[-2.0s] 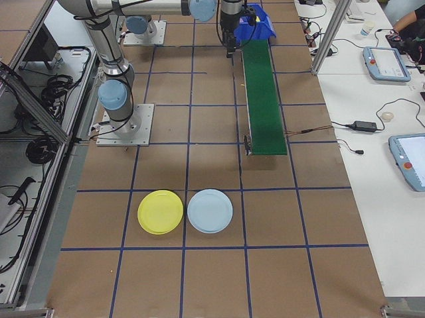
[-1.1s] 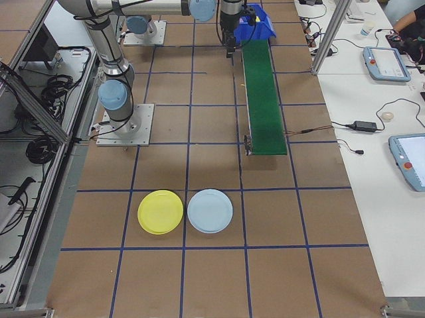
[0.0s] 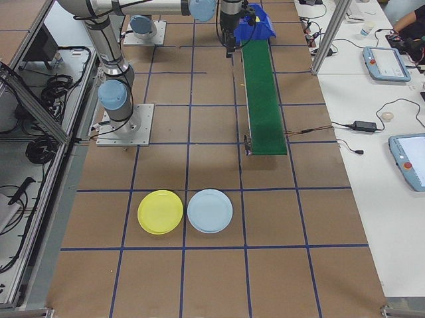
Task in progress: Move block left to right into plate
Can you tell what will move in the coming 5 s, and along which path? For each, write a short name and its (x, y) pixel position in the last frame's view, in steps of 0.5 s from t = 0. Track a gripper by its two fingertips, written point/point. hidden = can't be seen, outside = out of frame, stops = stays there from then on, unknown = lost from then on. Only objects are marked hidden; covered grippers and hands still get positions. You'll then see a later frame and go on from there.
purple block: hidden hidden hidden hidden hidden (258, 25) (258, 33) (258, 40) (258, 45) hidden hidden
robot's left gripper: (242, 13)/(244, 21) (238, 24)/(241, 29) (240, 27)/(241, 30) (244, 11)/(245, 14) (249, 13)/(250, 17) (258, 30)/(257, 34) (258, 35)/(258, 43) (259, 34)/(258, 43) (265, 15)/(265, 24) (263, 10)/(266, 19) (258, 17)/(262, 25)
robot's right gripper: (225, 44)/(229, 57) (225, 43)/(229, 57) (224, 44)/(228, 57) (224, 44)/(228, 57) (224, 44)/(228, 57) (224, 44)/(228, 57) (225, 44)/(229, 57) (232, 46)/(235, 61) (253, 55)/(257, 70) (260, 62)/(264, 77) (262, 62)/(266, 77)

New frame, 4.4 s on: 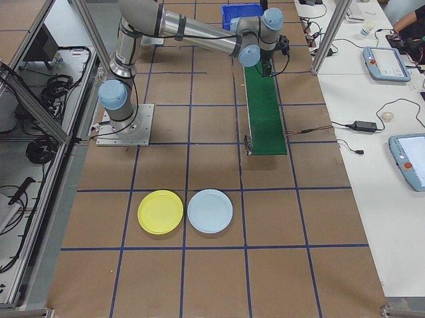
purple block: hidden hidden hidden hidden hidden (260, 72) (261, 75) (261, 79) (262, 83) (258, 99) (248, 129)
yellow block: hidden hidden hidden hidden hidden hidden hidden (253, 7) (253, 15) (254, 26) (255, 35)
robot's left gripper: (264, 9)/(266, 18) (258, 16)/(262, 25) (257, 19)/(261, 27) (257, 20)/(261, 28) (258, 17)/(263, 25) (255, 24)/(258, 30) (256, 24)/(256, 27) (256, 10)/(257, 14) (254, 14)/(254, 18) (256, 33)/(257, 38) (257, 36)/(258, 44)
robot's right gripper: (260, 61)/(264, 76) (262, 62)/(265, 77) (263, 61)/(267, 76) (264, 61)/(266, 76) (266, 62)/(265, 77) (266, 63)/(264, 79) (266, 64)/(264, 79) (265, 66)/(263, 81) (265, 72)/(264, 86) (266, 86)/(266, 94) (269, 109)/(272, 117)

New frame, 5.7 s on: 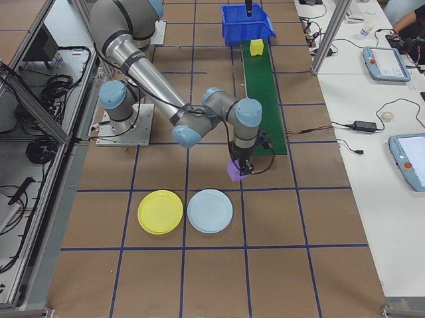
purple block: (236, 170) (224, 186) (213, 201) (210, 205) stops
yellow block: (256, 47) (257, 51) (257, 55) (258, 58) (259, 62) (259, 66) (260, 71) (261, 76) (261, 80) (262, 85) (263, 89)
robot's left gripper: (249, 9)/(250, 19) outside outside outside stops
robot's right gripper: (236, 164)/(242, 174) (207, 189)/(216, 208) (209, 191)/(218, 210) (231, 156)/(238, 175) (250, 111)/(254, 129) (262, 80)/(264, 96) (265, 76)/(265, 92) (266, 79)/(265, 96) (260, 79)/(259, 96) stops

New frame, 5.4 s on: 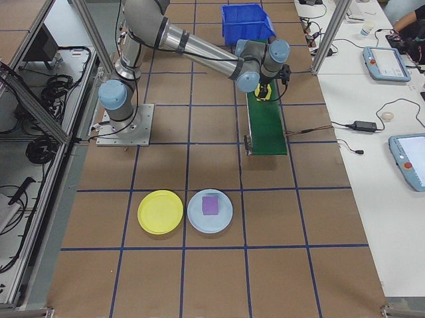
yellow block: (263, 92) (246, 115) (230, 138) (213, 161) (187, 183) (165, 201) stops
robot's right gripper: (260, 81)/(260, 95) (261, 97)/(263, 101) (256, 113)/(258, 117) (213, 156)/(215, 160) (166, 187)/(167, 200) (160, 190)/(163, 211) (174, 183)/(176, 204) (203, 138)/(204, 157) (216, 84)/(216, 100) (220, 48)/(219, 62) (223, 40)/(222, 54)

